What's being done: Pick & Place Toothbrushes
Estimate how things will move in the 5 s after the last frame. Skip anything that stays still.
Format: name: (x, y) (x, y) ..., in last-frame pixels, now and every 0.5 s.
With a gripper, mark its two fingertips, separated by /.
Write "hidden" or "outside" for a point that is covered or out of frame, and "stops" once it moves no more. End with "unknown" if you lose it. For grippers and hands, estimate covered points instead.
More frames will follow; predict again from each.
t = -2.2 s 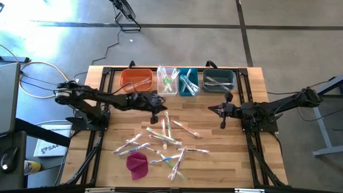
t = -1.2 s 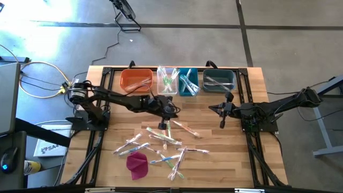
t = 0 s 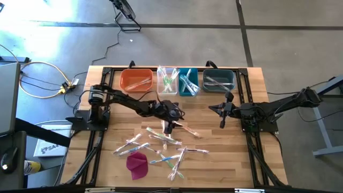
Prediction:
wrapped orange toothbrush: (186, 129) (186, 129) (186, 129) (186, 127) (179, 112) (161, 98) (140, 84) (135, 83) (135, 82) (136, 83) (137, 84)
robot's left gripper: (184, 121)/(183, 127) (181, 123)/(179, 129) (180, 123)/(180, 126) (181, 125)/(181, 126) (173, 112)/(173, 113) (155, 97)/(155, 98) (132, 89)/(133, 90) (130, 89)/(131, 89) (132, 82)/(133, 83) (132, 85)/(132, 86) (135, 82)/(136, 84)

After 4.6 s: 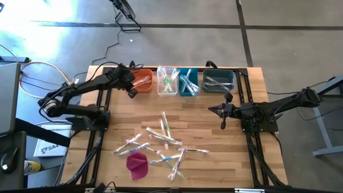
robot's left gripper: (133, 85)/(133, 86) (134, 82)/(136, 84) (134, 82)/(137, 84) (134, 82)/(137, 84) (134, 82)/(137, 84) (136, 82)/(138, 85) (143, 94)/(144, 97) (150, 112)/(149, 116) stops

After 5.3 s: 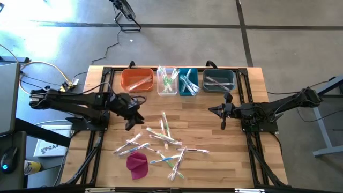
wrapped black toothbrush: (128, 144) (128, 144) (128, 144) (128, 144) (128, 143) (131, 133) (135, 122) (153, 100) (168, 87) (175, 88) (176, 90)
robot's left gripper: (144, 119)/(144, 123) (141, 130)/(142, 134) (133, 137)/(135, 140) (132, 138)/(134, 141) (134, 139)/(135, 140) (134, 139)/(134, 139) (138, 122)/(138, 123) (164, 100)/(164, 100) (170, 86)/(170, 87) (177, 89)/(176, 90) (177, 89)/(177, 90)
robot's right gripper: (208, 109)/(208, 109) (208, 109)/(208, 109) (208, 109)/(208, 109) (208, 109)/(208, 109) (208, 109)/(208, 109) (208, 109)/(208, 109) (208, 109)/(208, 109) (208, 109)/(208, 109) (205, 108)/(205, 108) (199, 103)/(199, 102) (183, 101)/(185, 96)

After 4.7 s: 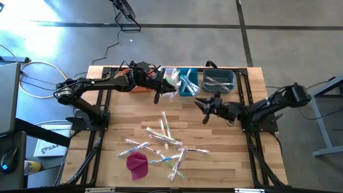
wrapped black toothbrush: (176, 89) (176, 90) (176, 91) (176, 91) (175, 91) (175, 91) (175, 91) (180, 88) (199, 87) (211, 84) (215, 81)
robot's left gripper: (177, 89)/(177, 89) (176, 90)/(176, 91) (176, 91)/(176, 91) (176, 91)/(176, 91) (176, 91)/(176, 91) (176, 90)/(176, 92) (177, 88)/(176, 92) (171, 87)/(170, 92) (159, 88)/(158, 92) (153, 91)/(152, 96) (153, 92)/(152, 96)
robot's right gripper: (195, 102)/(196, 99) (177, 101)/(180, 96) (172, 98)/(175, 93) (172, 98)/(174, 94) (173, 96)/(173, 96) (173, 96)/(173, 96) (173, 96)/(173, 96) (178, 93)/(178, 93) (198, 85)/(198, 85) (214, 78)/(214, 78) (221, 78)/(221, 78)

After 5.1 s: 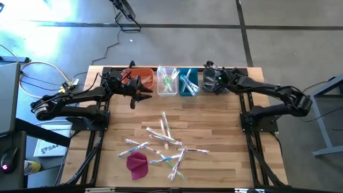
robot's left gripper: (153, 92)/(152, 96) (153, 92)/(152, 96) (153, 93)/(152, 97) (153, 93)/(152, 97) (153, 93)/(152, 97) (155, 102)/(155, 106) (156, 106)/(155, 110) stops
robot's right gripper: (221, 79)/(221, 79) (219, 80)/(221, 78) (213, 83)/(216, 80) (196, 94)/(197, 91) (193, 102)/(193, 99) (192, 108)/(193, 105) (189, 120)/(190, 116) (192, 134)/(193, 131) (196, 147)/(196, 144) stops

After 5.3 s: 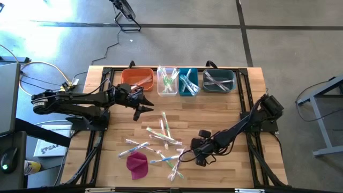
wrapped black toothbrush: (193, 151) (193, 150) (192, 149) (192, 149) (192, 149) (192, 148) (192, 147) (195, 138) (200, 117) (206, 100) (212, 85)
robot's right gripper: (196, 152)/(196, 149) (195, 148)/(195, 145) (194, 150)/(194, 147) (193, 150)/(194, 145) (195, 152)/(195, 146) (195, 149)/(195, 147) (196, 149)/(196, 149) (199, 143)/(199, 143) (204, 120)/(204, 120) (212, 98)/(212, 98) (220, 90)/(220, 90)

